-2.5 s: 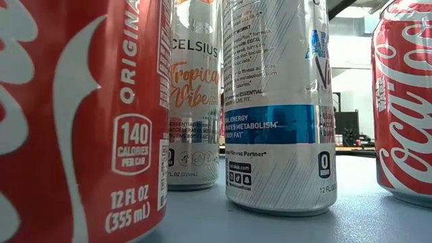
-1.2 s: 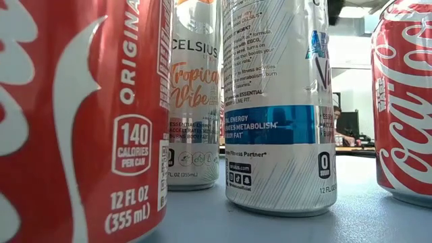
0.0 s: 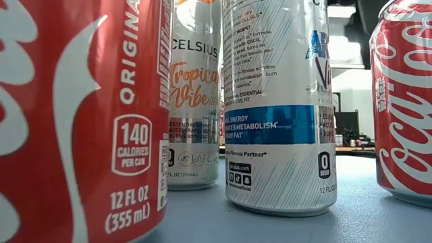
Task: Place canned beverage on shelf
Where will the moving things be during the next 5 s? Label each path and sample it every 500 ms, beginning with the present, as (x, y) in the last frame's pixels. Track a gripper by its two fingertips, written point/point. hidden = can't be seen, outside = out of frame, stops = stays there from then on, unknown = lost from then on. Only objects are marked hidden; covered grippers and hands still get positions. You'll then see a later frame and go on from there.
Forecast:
red Coca-Cola can: (425, 100) (425, 100) (425, 100) (425, 100) (425, 100) (425, 100) (425, 100) (426, 100) (414, 102) (338, 103) hidden
black robot gripper: (408, 61)/(367, 69) (381, 3)/(344, 47) outside (405, 0)/(354, 9) outside outside outside (400, 34)/(422, 53) (418, 58)/(415, 72) (340, 75)/(333, 83) outside

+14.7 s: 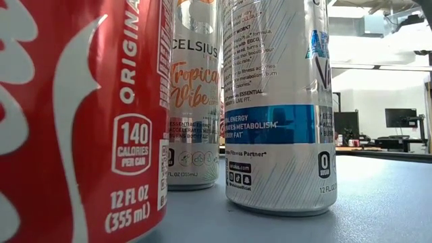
black robot gripper: outside outside outside outside outside outside (304, 108)/(335, 107) (288, 111)/(315, 112) (289, 117)/(317, 117) (285, 110)/(313, 110) (281, 97)/(316, 96)

